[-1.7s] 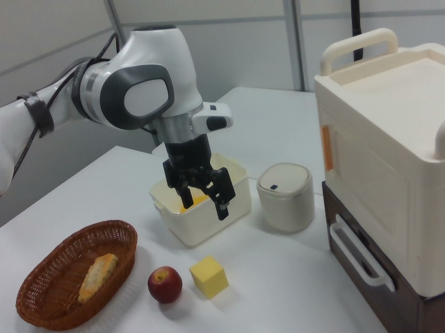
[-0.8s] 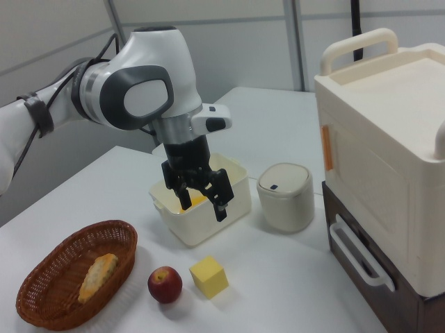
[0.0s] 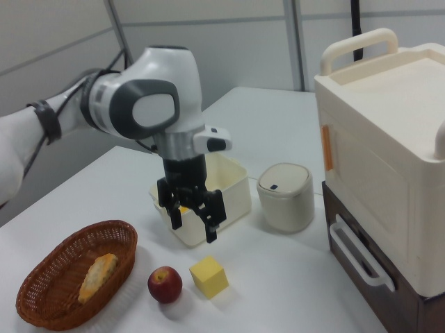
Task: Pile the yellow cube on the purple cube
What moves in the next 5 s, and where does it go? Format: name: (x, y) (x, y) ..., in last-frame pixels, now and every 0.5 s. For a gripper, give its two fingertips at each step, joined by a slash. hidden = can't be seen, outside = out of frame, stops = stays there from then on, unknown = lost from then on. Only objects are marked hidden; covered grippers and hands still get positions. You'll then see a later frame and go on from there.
yellow cube: (209, 277) (209, 277) (209, 277) (210, 276) (211, 276) (211, 275) (224, 257) (235, 257) (239, 294) (243, 330) hidden
gripper: (212, 241)/(180, 230) (210, 258)/(181, 246) (215, 268)/(191, 256) (217, 275)/(197, 262) (215, 278)/(200, 268) (214, 275)/(202, 268) (228, 247)/(215, 239) (244, 250)/(228, 242) (252, 294)/(229, 284) outside outside

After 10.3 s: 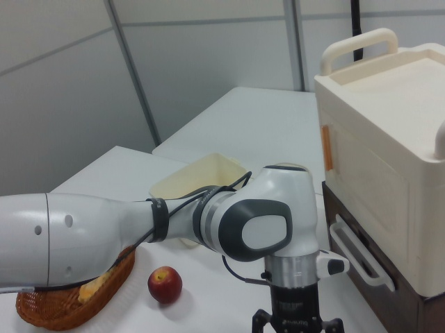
gripper: outside outside outside outside outside outside outside outside outside (320, 325)/(264, 324) (321, 300)/(267, 304)

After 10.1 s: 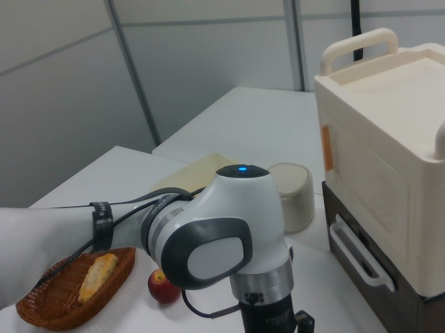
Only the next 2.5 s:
gripper: outside outside outside outside (307, 330)/outside (253, 243)/(205, 250)

